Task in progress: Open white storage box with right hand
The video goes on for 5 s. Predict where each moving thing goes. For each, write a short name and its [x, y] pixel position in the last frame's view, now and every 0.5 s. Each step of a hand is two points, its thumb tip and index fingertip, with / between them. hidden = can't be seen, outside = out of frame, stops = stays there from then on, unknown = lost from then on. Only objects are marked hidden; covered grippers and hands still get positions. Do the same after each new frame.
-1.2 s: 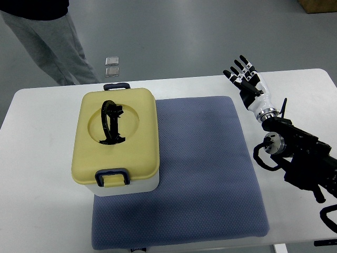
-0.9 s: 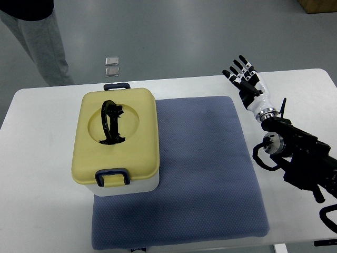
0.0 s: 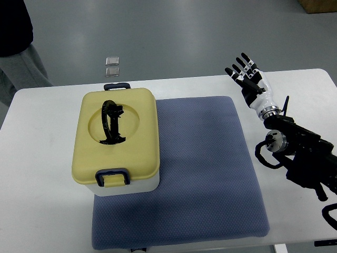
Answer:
yellow box lid with black handle: [116, 135] [116, 135] [116, 135] [116, 135] [116, 135] [116, 135] [116, 135] [115, 134] [116, 127] [145, 101] [198, 87]
white and black five-fingered robot hand: [233, 76]/[243, 54] [206, 64]/[205, 31] [157, 51]/[137, 4] [131, 100]/[80, 76] [124, 126]/[72, 121] [122, 125]/[86, 127] [120, 125]/[98, 130] [118, 123]/[102, 130] [118, 115]/[105, 123] [149, 87]/[135, 92] [204, 73]/[192, 77]

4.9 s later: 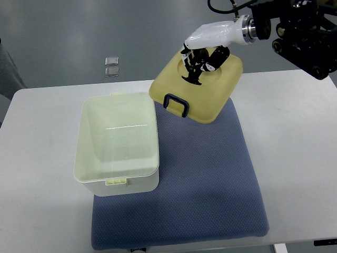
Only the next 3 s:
yellow box lid with black handle: [197, 83] [204, 105] [209, 123] [208, 125] [208, 128] stops
white and black five-fingered robot hand: [203, 69]/[190, 72] [210, 93]/[197, 96] [213, 112]/[200, 112] [203, 111]/[186, 97] [192, 109]/[172, 81] [199, 87]/[194, 53] [218, 73]/[226, 46]

